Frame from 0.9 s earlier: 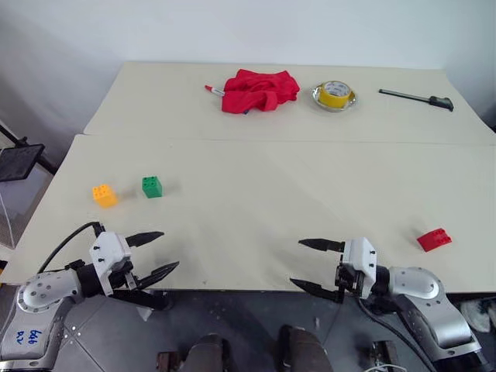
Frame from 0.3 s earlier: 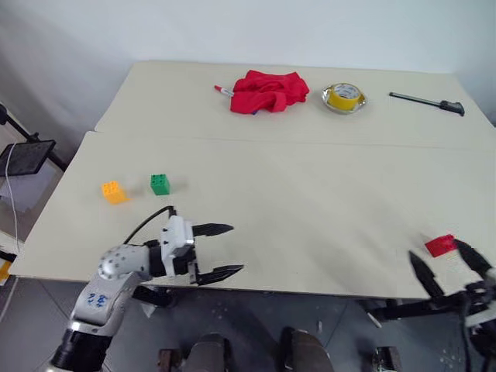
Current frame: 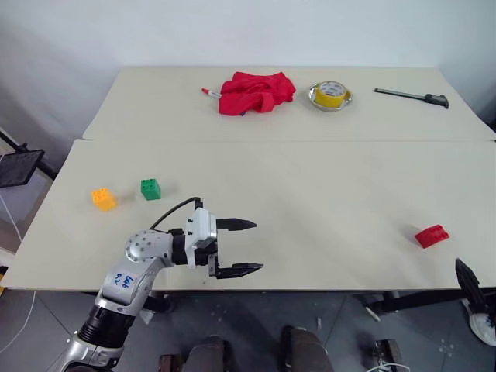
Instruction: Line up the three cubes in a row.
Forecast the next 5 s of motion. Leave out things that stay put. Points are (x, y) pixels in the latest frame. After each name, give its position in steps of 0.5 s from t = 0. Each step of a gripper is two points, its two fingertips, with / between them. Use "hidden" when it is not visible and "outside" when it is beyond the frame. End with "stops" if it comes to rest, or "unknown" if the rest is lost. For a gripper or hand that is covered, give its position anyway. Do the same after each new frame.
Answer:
red toy brick: (432, 236) (442, 243) (390, 228) (285, 229) stops
green toy brick: (150, 189) (160, 186) (154, 188) (154, 188) (152, 188) (154, 187) (153, 187) (157, 186) (205, 194) (242, 218) (246, 224)
yellow toy brick: (104, 198) (114, 194) (108, 198) (107, 196) (105, 197) (107, 196) (106, 196) (111, 194) (114, 192) (113, 193) (109, 195)
left gripper: (257, 225)/(264, 265) (248, 225)/(257, 263) (241, 224)/(250, 262) (221, 226)/(233, 262) (189, 215)/(209, 244) (119, 229)/(152, 241) (112, 208)/(150, 207) (141, 186)/(168, 182) (201, 188)/(212, 201) (244, 210)/(245, 228) (194, 200)/(207, 224)
right gripper: (494, 250)/(456, 258) (453, 242)/(417, 248) (396, 221)/(384, 231) (285, 219)/(283, 236) (285, 207)/(285, 240) (308, 195)/(300, 232) (316, 201)/(306, 240) (314, 209)/(305, 249) (334, 214)/(323, 251) (342, 224)/(328, 261) (319, 217)/(308, 258)

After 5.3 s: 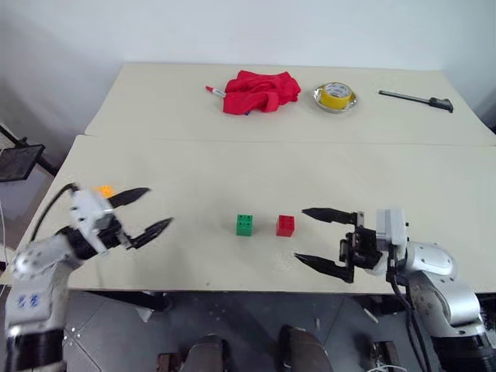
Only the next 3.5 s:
yellow toy brick: (107, 196) (106, 196) (106, 197) (136, 201) (184, 210) (205, 217) (202, 222) (201, 222)
left gripper: (151, 189)/(174, 218) (101, 197)/(138, 204) (91, 198)/(131, 192) (124, 198)/(152, 199) (182, 203)/(192, 216) (206, 208)/(209, 227) (191, 208)/(194, 232) (173, 202)/(175, 232)
right gripper: (301, 211)/(293, 253) (291, 206)/(284, 248) (286, 207)/(279, 250) (296, 211)/(287, 252) (314, 214)/(302, 253) (322, 216)/(310, 255) (322, 213)/(313, 253) (320, 212)/(316, 253)

